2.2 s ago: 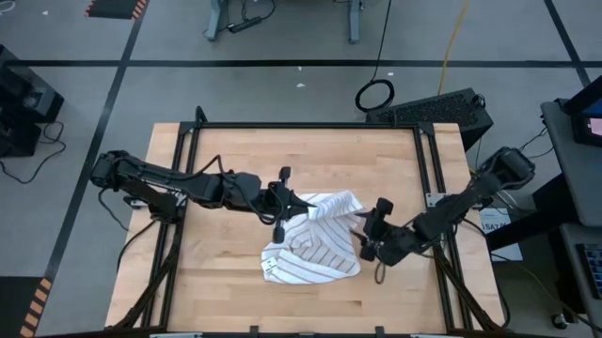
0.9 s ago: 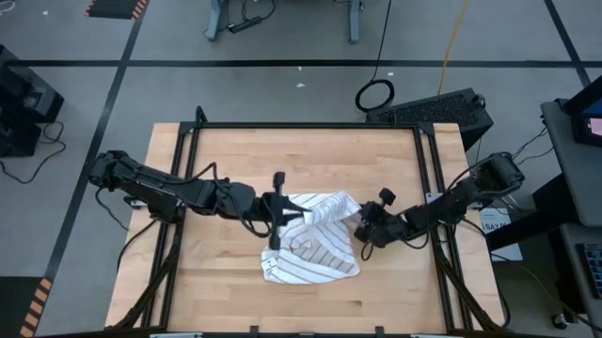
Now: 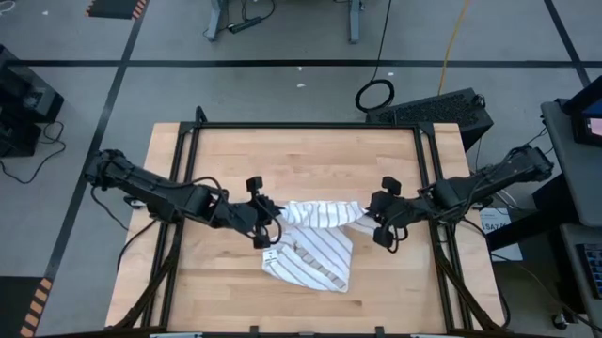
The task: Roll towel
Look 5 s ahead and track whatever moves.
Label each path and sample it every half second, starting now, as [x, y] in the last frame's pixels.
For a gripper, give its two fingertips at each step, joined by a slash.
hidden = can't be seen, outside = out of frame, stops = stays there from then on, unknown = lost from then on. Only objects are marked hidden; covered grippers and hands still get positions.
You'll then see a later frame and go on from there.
white striped towel: [314, 240] [315, 240] [315, 239] [315, 239] [315, 239] [315, 239] [312, 228] [313, 180] [337, 101] [341, 86] [328, 114]
robot's left gripper: [285, 208]/[285, 209] [282, 206]/[282, 207] [282, 205]/[282, 206] [282, 205]/[282, 205] [282, 204]/[283, 205] [282, 203]/[282, 203] [289, 177]/[289, 178] [263, 98]/[263, 98] [235, 1]/[235, 1] [242, 4]/[242, 4] [249, 49]/[249, 49]
robot's right gripper: [362, 212]/[362, 212] [358, 215]/[359, 212] [375, 223]/[379, 213] [380, 241]/[386, 231] [376, 235]/[382, 226] [377, 236]/[378, 236] [382, 216]/[383, 215] [401, 139]/[402, 139] [448, 45]/[448, 44] [447, 39]/[447, 39] [424, 65]/[425, 65]

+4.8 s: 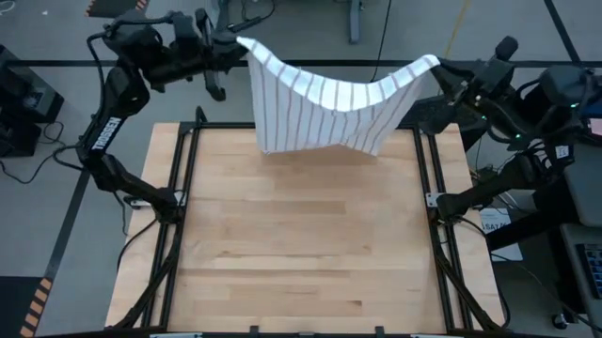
white striped towel: [331, 105] [325, 128] [320, 109] [310, 103] [301, 96] [305, 134] [325, 135] [332, 93] [320, 93] [304, 106] [307, 132]
robot's left gripper: [254, 42]/[254, 42] [247, 59]/[247, 59] outside outside [216, 24]/[216, 24] [213, 114]/[212, 114] [227, 87]/[227, 88] [243, 21]/[243, 22] outside [231, 62]/[231, 62] [241, 95]/[240, 95]
robot's right gripper: [428, 60]/[428, 60] [419, 72]/[419, 72] [419, 24]/[419, 23] outside [407, 34]/[407, 34] [405, 95]/[405, 95] [412, 49]/[413, 49] outside outside [391, 43]/[391, 43] [397, 94]/[397, 93]

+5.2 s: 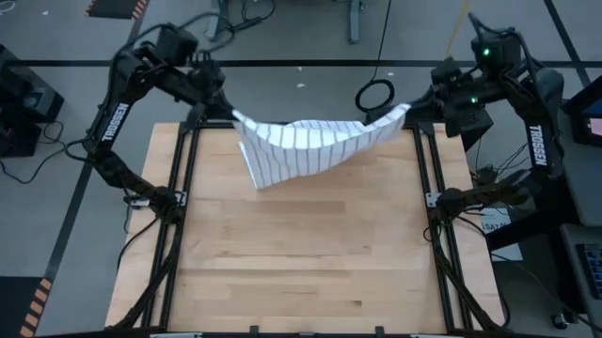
white striped towel: [312, 146] [318, 149] [324, 169] [317, 183] [317, 186] [318, 189] [314, 192] [309, 204] [311, 221] [313, 234] [314, 224]
robot's left gripper: [241, 120]/[241, 120] [265, 137]/[265, 137] [273, 195]/[273, 195] [300, 239]/[300, 239] [287, 241]/[287, 241] [285, 242]/[285, 242] [266, 243]/[266, 243] [258, 262]/[258, 262] [255, 299]/[255, 299] [255, 273]/[255, 273] [268, 228]/[268, 228]
robot's right gripper: [401, 112]/[401, 112] [405, 133]/[405, 133] [411, 172]/[411, 172] [385, 187]/[385, 187] [371, 209]/[371, 209] [368, 234]/[368, 233] [374, 260]/[374, 260] [372, 275]/[372, 275] [384, 296]/[384, 295] [378, 284]/[377, 283] [373, 240]/[373, 240]

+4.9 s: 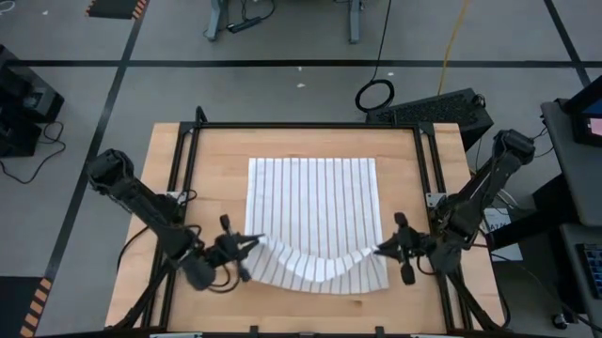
white striped towel: [314, 226] [315, 216] [315, 214] [314, 213] [314, 213] [314, 213] [314, 213] [315, 213] stops
robot's left gripper: [267, 235]/[267, 235] [260, 210]/[260, 210] [255, 195]/[255, 195] [257, 201]/[257, 201] [256, 201]/[256, 201] [250, 209]/[251, 209] [248, 216]/[248, 217] [250, 216]/[250, 216] [261, 221]/[261, 221] [274, 245]/[274, 245] [248, 204]/[248, 204]
robot's right gripper: [372, 250]/[372, 250] [377, 205]/[377, 205] [375, 200]/[375, 200] [374, 201]/[374, 200] [376, 195]/[376, 195] [376, 206]/[376, 206] [376, 213]/[376, 213] [381, 210]/[381, 209] [390, 206]/[390, 206] [393, 231]/[393, 231] [386, 207]/[386, 207]

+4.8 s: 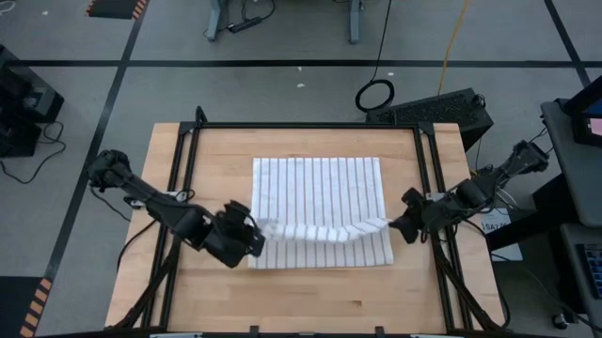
robot's left gripper: [259, 228]/[259, 228] [248, 184]/[248, 184] [259, 190]/[259, 190] [253, 182]/[254, 183] [246, 184]/[255, 187] [256, 157]/[261, 161] [261, 171]/[269, 175] [267, 165]/[275, 169] [265, 168]/[274, 173] [269, 174]/[277, 178] [269, 171]/[276, 176]
robot's right gripper: [390, 224]/[390, 224] [386, 192]/[386, 192] [386, 186]/[386, 186] [383, 186]/[384, 186] [384, 185]/[384, 185] [383, 186]/[383, 185] [382, 191]/[382, 191] stops

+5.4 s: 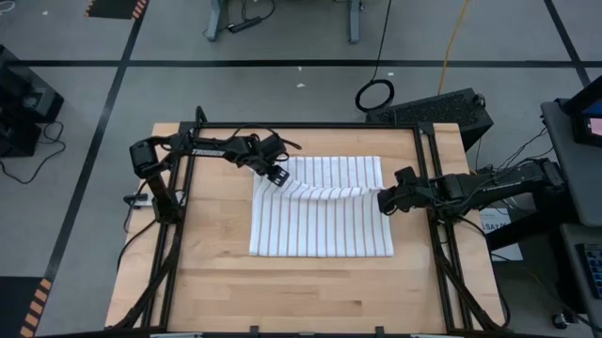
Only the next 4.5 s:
robot's left gripper: [270, 169]/[277, 174] [270, 170]/[271, 170] [270, 161]/[270, 161] [268, 164]/[269, 166] [265, 170]/[274, 174] [269, 174]/[279, 177] [272, 173]/[278, 176] [275, 172]/[276, 173] [276, 168]/[276, 168] [266, 166]/[266, 166]
robot's right gripper: [382, 191]/[383, 191] [383, 188]/[383, 188] [377, 189]/[377, 189] [377, 181]/[378, 181] [378, 182]/[378, 182] [377, 184]/[378, 184] [377, 185]/[378, 185] [377, 184]/[378, 184] [375, 184]/[375, 184] [373, 176]/[373, 176]

